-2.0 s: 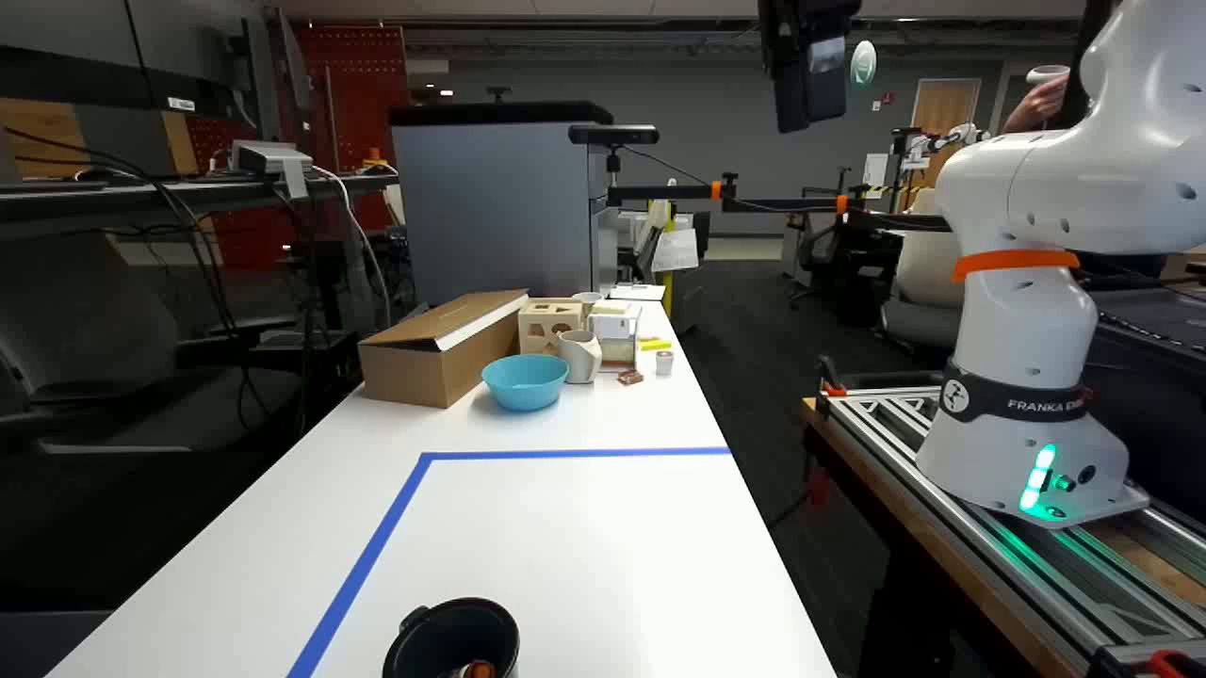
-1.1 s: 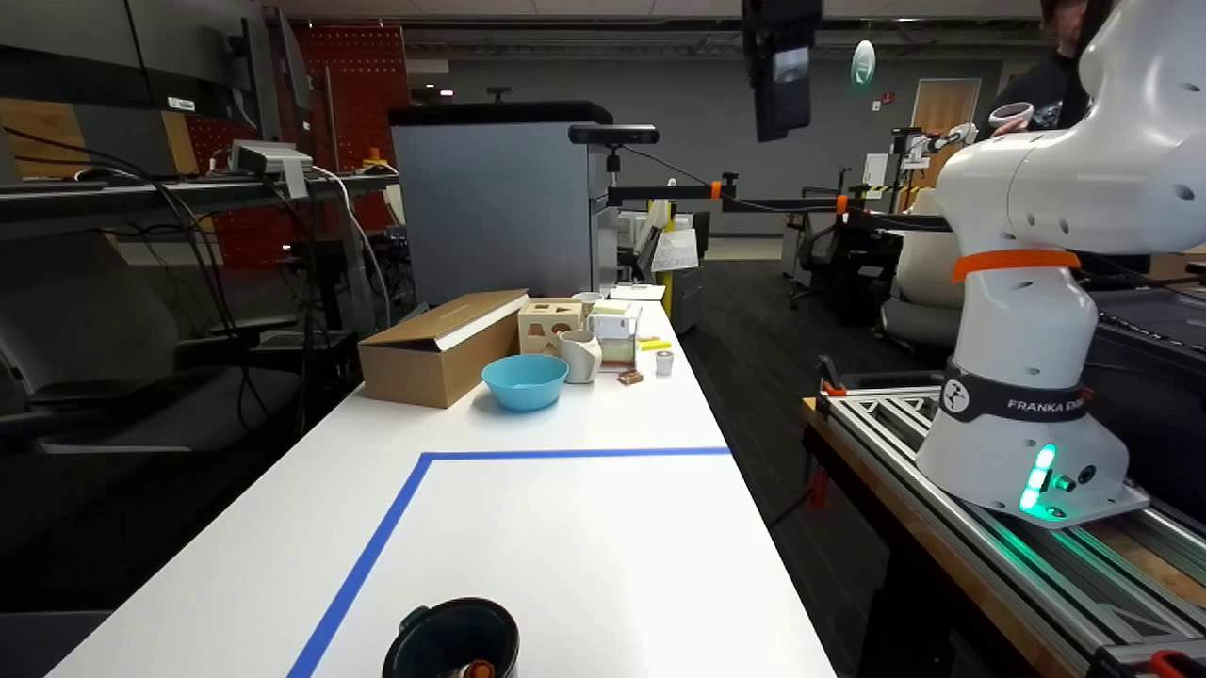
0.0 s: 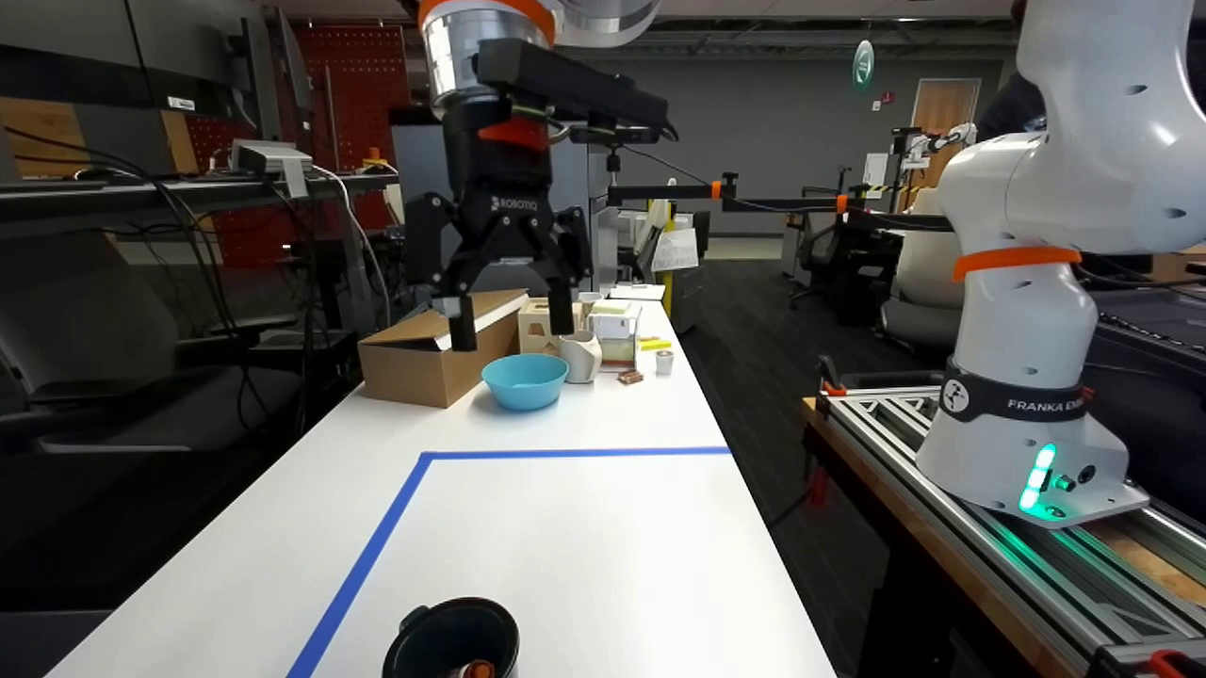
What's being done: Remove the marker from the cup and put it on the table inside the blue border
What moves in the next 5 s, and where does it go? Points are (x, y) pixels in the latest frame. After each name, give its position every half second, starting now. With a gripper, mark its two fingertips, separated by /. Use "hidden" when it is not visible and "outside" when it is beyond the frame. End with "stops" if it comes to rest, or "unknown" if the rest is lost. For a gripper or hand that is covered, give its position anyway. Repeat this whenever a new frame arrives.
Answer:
gripper: (561, 334)/(473, 350) (534, 401)/(438, 429) (523, 469)/(428, 511) (502, 527)/(400, 581) (486, 574)/(381, 636) (473, 609)/(369, 675) (464, 643)/outside (449, 643)/outside (444, 659)/outside (454, 650)/outside (471, 625)/(406, 668)

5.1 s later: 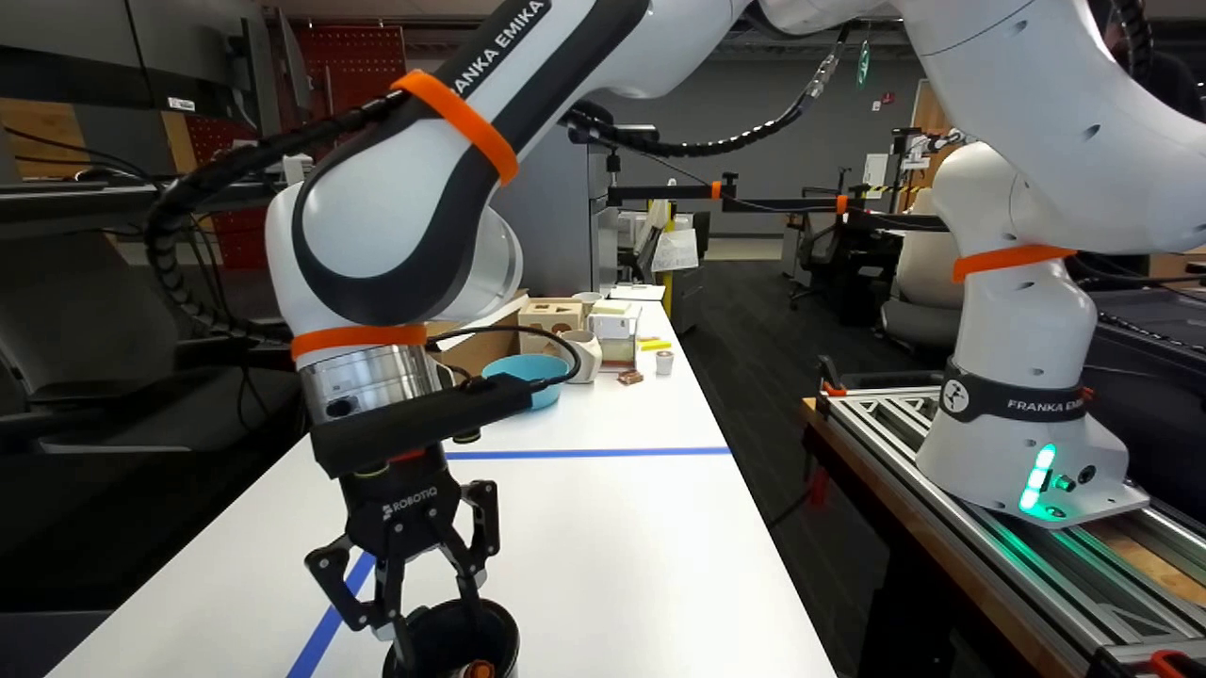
marker with orange cap: (465, 672) (465, 672) (465, 672) (472, 671) (462, 676) (449, 673) (449, 582) (485, 426) (515, 393) (532, 442) (549, 491)
gripper: (475, 621)/(413, 662) (502, 616)/(459, 647) (507, 630)/(462, 664) (499, 648)/(466, 674) (496, 668)/outside (476, 675)/outside (487, 583)/(465, 599) (527, 390)/(512, 398) (542, 397)/(529, 403) (553, 461)/(541, 467) (579, 509)/(567, 515)

